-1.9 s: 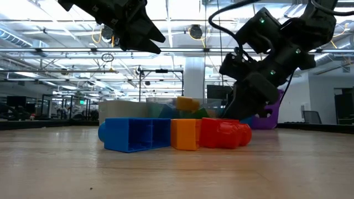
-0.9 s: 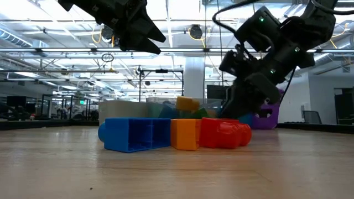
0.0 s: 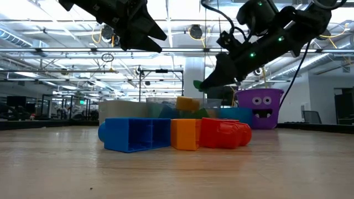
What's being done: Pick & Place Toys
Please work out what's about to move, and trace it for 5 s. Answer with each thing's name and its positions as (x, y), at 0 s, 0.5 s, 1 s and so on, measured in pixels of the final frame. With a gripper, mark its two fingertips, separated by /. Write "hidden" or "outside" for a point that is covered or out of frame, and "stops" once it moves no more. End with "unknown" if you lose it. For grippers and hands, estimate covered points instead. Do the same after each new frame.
green toy block: (202, 87) (207, 111) stops
red toy block: (225, 133) (225, 133) (237, 132) (250, 131) (258, 130) (258, 130) (257, 130) (254, 122) (225, 93) (192, 72) (192, 85)
robot's left gripper: (162, 50)/(167, 39) (162, 50)/(167, 39) (162, 50)/(167, 39) (164, 49)/(169, 38) (170, 63)/(175, 54) (170, 60)/(175, 49) (131, 12)/outside (105, 22)/(97, 8) (98, 31)/(93, 20) stops
robot's right gripper: (207, 83)/(210, 83) (208, 86)/(216, 87) (210, 55)/(206, 66) (228, 105)/(213, 110) (224, 96)/(221, 95) (261, 110)/(251, 108) (267, 116)/(255, 115) (261, 136)/(253, 134) (215, 70)/(213, 74) (200, 84)/(203, 85) (198, 85)/(204, 87)

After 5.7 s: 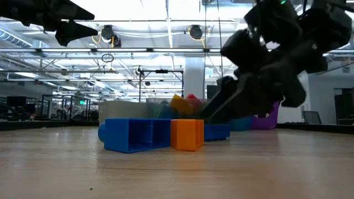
blue toy block: (215, 132) (215, 128) (208, 101) (200, 67) (191, 51) (179, 63) (168, 75) (165, 89) (164, 104) (164, 109) (164, 109)
robot's left gripper: (99, 31)/(96, 17) (102, 37)/(99, 25) (120, 32)/(120, 15) (163, 34)/(166, 14) (192, 56)/(199, 35) (194, 52)/(196, 44) (170, 67)/(172, 63) (156, 97)/(164, 93) (158, 85)/(169, 73) (160, 72)/(169, 58) (159, 74)/(169, 60)
robot's right gripper: (217, 115)/(209, 113) (220, 127)/(214, 125) (201, 71)/(200, 69) (200, 52)/(201, 48) (200, 49)/(201, 45) (200, 50)/(201, 47) (203, 43)/(205, 41) (201, 46)/(204, 44) (196, 43)/(195, 48) (179, 109)/(179, 109) (187, 130)/(185, 127)

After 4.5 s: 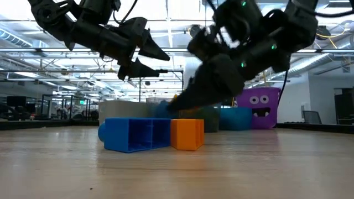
blue toy block: hidden (185, 127) (188, 96) (188, 56) (209, 92) (209, 99) stops
blue toy block: (135, 134) (135, 134) (135, 134) (135, 134) (135, 134) (135, 134) (138, 134) (143, 134) (148, 134) (126, 131) (104, 128)
orange toy block: (184, 134) (184, 134) (184, 134) (184, 134) (184, 134) (184, 134) (186, 134) (190, 134) (193, 134) stops
robot's left gripper: (160, 72)/(169, 58) (159, 74)/(169, 60) (159, 75)/(168, 61) (159, 75)/(168, 60) (159, 76)/(168, 61) (158, 76)/(168, 62) (152, 67)/(141, 41) (128, 67)/(87, 30) (129, 139)/(89, 110) (119, 95)/(116, 85) (104, 121)/(120, 116)
robot's right gripper: (179, 109)/(179, 109) (187, 130)/(185, 127) (184, 95)/(184, 96) (183, 59)/(186, 60) (204, 89)/(208, 89) (191, 64)/(197, 69) stops

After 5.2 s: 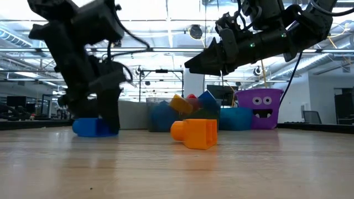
blue toy block: (95, 127) (106, 116) (118, 104) (135, 102) (153, 99) (166, 97) (163, 99) (163, 99) (163, 99) hidden hidden
orange toy block: (195, 133) (195, 133) (195, 133) (195, 133) (195, 133) (195, 133) (195, 133) (195, 133) (175, 120) (159, 122) (145, 129)
yellow toy block: (181, 104) (181, 104) (181, 104) (184, 106) (186, 108) (188, 109) (188, 109) (188, 109) hidden hidden hidden
robot's left gripper: (100, 131)/(117, 129) (100, 137)/(110, 139) (130, 114)/(139, 113) (163, 71)/(174, 72) (172, 91)/(183, 90) (172, 92)/(182, 94) (175, 71)/(181, 66) (155, 37)/(155, 20) (146, 49)/(148, 34) stops
robot's right gripper: (192, 65)/(195, 70) (192, 65)/(195, 70) (192, 65)/(195, 70) (192, 66)/(195, 70) (192, 66)/(195, 71) (192, 66)/(195, 70) (192, 63)/(194, 68) (218, 75)/(204, 80) (200, 137)/(190, 131) (193, 133)/(187, 129) (177, 111)/(168, 111)

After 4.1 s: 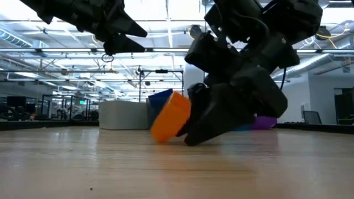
orange toy block: (171, 117) (156, 124) (142, 130) (133, 125) (143, 75) (164, 65) (190, 81) (190, 93) stops
robot's left gripper: (146, 49)/(147, 35) (145, 50)/(147, 36) (145, 50)/(147, 36) (145, 51)/(146, 37) (145, 51)/(146, 37) (145, 51)/(146, 37) (145, 51)/(146, 37) (144, 53)/(146, 38) (86, 8)/outside (87, 55)/(72, 39) (91, 58)/(75, 49)
robot's right gripper: (200, 138)/(189, 132) (187, 127)/(182, 123) (172, 113)/(164, 113) (151, 144)/(143, 140) (150, 106)/(146, 107) (176, 34)/(177, 35) (196, 83)/(200, 84) (191, 66)/(198, 73) outside/(248, 0) (284, 24)/(270, 44) (287, 55)/(273, 67)

